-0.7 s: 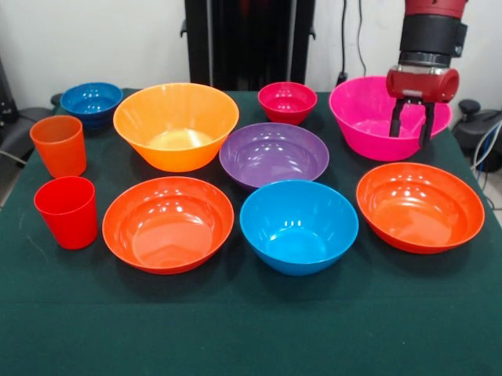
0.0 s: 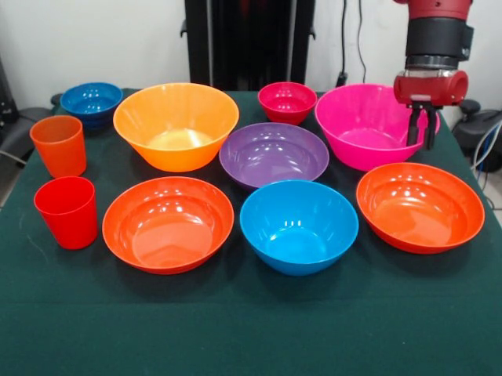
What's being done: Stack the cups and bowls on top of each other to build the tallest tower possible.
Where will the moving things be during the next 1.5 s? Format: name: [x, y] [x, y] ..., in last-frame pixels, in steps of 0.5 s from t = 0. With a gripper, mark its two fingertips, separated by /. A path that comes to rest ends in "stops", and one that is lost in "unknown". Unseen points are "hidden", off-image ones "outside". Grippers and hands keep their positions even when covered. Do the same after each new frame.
large pink bowl: [376, 125] [377, 125] [382, 117] [387, 81]
gripper: [420, 150]/[414, 149] [419, 143]/[414, 142] [416, 83]/[416, 83] [413, 28]/[413, 28]

